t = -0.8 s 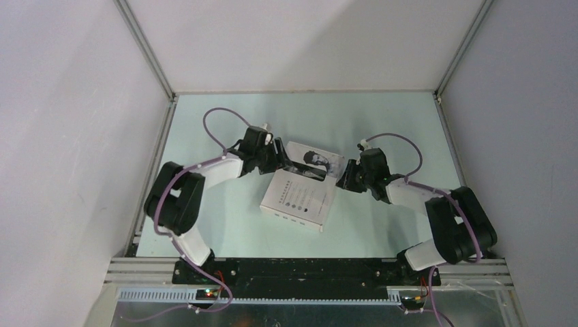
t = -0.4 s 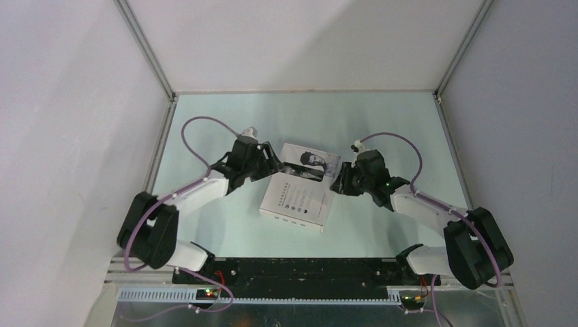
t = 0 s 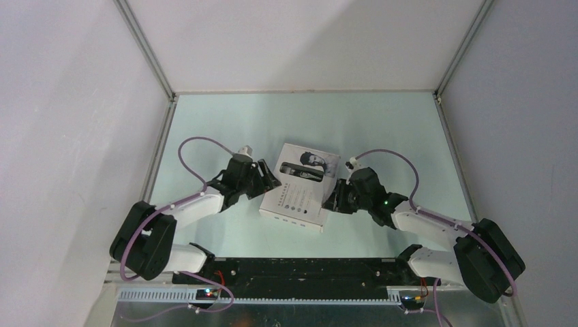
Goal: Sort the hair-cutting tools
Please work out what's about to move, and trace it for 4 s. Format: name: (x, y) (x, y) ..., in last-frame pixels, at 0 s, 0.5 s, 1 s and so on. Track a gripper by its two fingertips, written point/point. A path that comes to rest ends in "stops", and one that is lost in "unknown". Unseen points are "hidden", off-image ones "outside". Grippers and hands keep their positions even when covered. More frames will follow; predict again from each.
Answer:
robot's left gripper: (266, 190)/(280, 183) (265, 197)/(279, 191) (265, 198)/(278, 191) (260, 201)/(272, 193) (252, 187)/(265, 178) (267, 150)/(282, 142) (278, 157)/(291, 149) (263, 147)/(279, 139) (181, 134)/(208, 123)
robot's right gripper: (323, 206)/(328, 207) (329, 215)/(335, 216) (332, 231)/(333, 231) (315, 232)/(316, 232) (339, 199)/(340, 200) (344, 175)/(346, 176) (335, 170)/(336, 171) (348, 160)/(353, 162) (391, 149)/(417, 158)

